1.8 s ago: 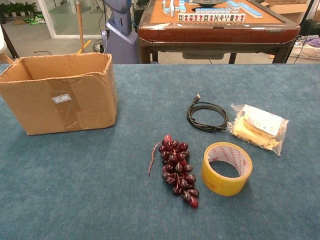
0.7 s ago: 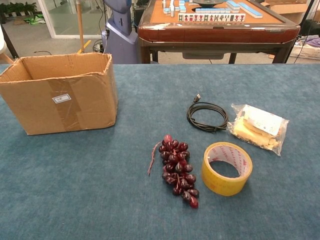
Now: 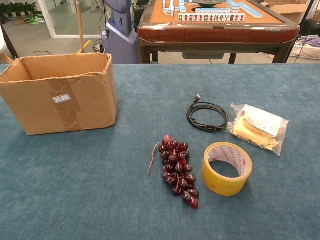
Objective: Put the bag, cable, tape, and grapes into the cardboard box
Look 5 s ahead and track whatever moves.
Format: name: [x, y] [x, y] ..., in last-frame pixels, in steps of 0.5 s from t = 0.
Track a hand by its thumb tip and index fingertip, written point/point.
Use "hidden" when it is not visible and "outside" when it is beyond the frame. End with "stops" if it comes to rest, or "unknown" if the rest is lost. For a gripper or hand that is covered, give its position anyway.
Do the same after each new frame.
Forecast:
cardboard box: [62, 94] [78, 93] [98, 92] [128, 94] [138, 97] [142, 104] stops
left robot hand: outside outside [45, 119]/[48, 75] [67, 131]/[78, 85] [67, 144]/[88, 93] [69, 166]/[102, 107] [61, 182]/[104, 119] [10, 172]/[42, 112] outside outside outside
right robot hand: outside outside outside outside outside outside outside outside outside [309, 102]/[302, 61] [284, 112]/[274, 74]

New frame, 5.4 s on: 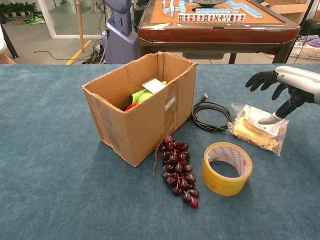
clear plastic bag of bread: [258, 128] [258, 128] [261, 130] [270, 130] [282, 121] [278, 87] [249, 51] [208, 39] [177, 42] [167, 66] [165, 81]
right robot hand: [259, 122]/[246, 86] [252, 130]/[239, 96] [252, 134]/[240, 100] [258, 134]/[247, 100] [267, 124]/[256, 91] [262, 91]/[251, 54] [232, 57]/[220, 16] [193, 45]/[183, 4] [164, 46]/[158, 7] [160, 55]/[151, 6] [194, 51]/[184, 6]

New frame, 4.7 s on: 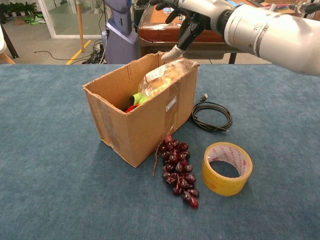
coiled black cable: [211, 116] [211, 116] [211, 116] [211, 116] [211, 116] [211, 116] [211, 116] [211, 116] [213, 116] [213, 112] [213, 103]
right robot hand: [162, 59]/[150, 3] [215, 46]/[206, 8] [258, 68]/[246, 44] [256, 89]/[248, 78] [248, 104]/[241, 95] [243, 113]/[235, 105] [239, 118]/[231, 110] [234, 122]/[228, 116] [234, 123]/[228, 119] [232, 120]/[228, 117] [229, 105]/[226, 102]

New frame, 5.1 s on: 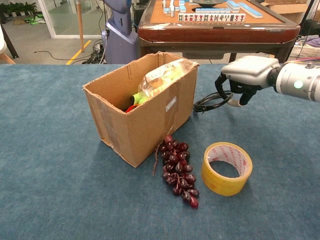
coiled black cable: [213, 101] [217, 70] [219, 36] [189, 40] [166, 67] stops
yellow tape roll: [226, 169] [226, 169] [226, 169] [226, 169] [226, 169] [226, 169] [226, 169] [226, 169] [226, 169] [224, 166] [216, 156]
right robot hand: [228, 102]/[226, 99] [232, 68]/[230, 64] [238, 32]/[235, 28] [205, 37]/[202, 31] [183, 74]/[172, 55] [214, 94]/[185, 65] [236, 129]/[209, 109] [256, 157]/[229, 139] [263, 174]/[238, 157] [249, 168]/[236, 163] [241, 157]/[232, 154]

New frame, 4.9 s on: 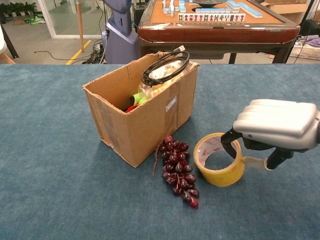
coiled black cable: [165, 68] [165, 68] [165, 68] [165, 68] [165, 68] [165, 70] [157, 73] [136, 87] [126, 94] stops
yellow tape roll: [219, 160] [202, 141] [175, 117] [149, 76] [147, 61] [149, 65] [141, 87] [129, 105] [125, 111] stops
right robot hand: [243, 160]/[235, 157] [231, 144]/[221, 141] [208, 122]/[198, 119] [184, 82]/[173, 77] [172, 66]/[162, 60] [168, 69]/[161, 60] [179, 83]/[157, 58] [192, 117]/[160, 89] [198, 146]/[164, 124] [197, 165]/[164, 148] [193, 173]/[161, 157]

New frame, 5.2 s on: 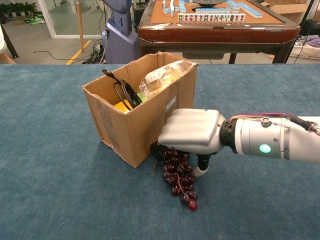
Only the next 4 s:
coiled black cable: [126, 94] [126, 94] [126, 94] [126, 94] [126, 94] [123, 97] [118, 101] stops
bunch of dark red grapes: [178, 173] [189, 163] [183, 147] [172, 108] [155, 65] [143, 68] [133, 87] stops
right robot hand: [192, 174]/[161, 160] [197, 170]/[175, 158] [191, 150]/[170, 139] [181, 111]/[155, 96] [165, 69]/[141, 53] [158, 62]/[132, 35] [197, 62]/[164, 23] [295, 54]/[269, 28] outside

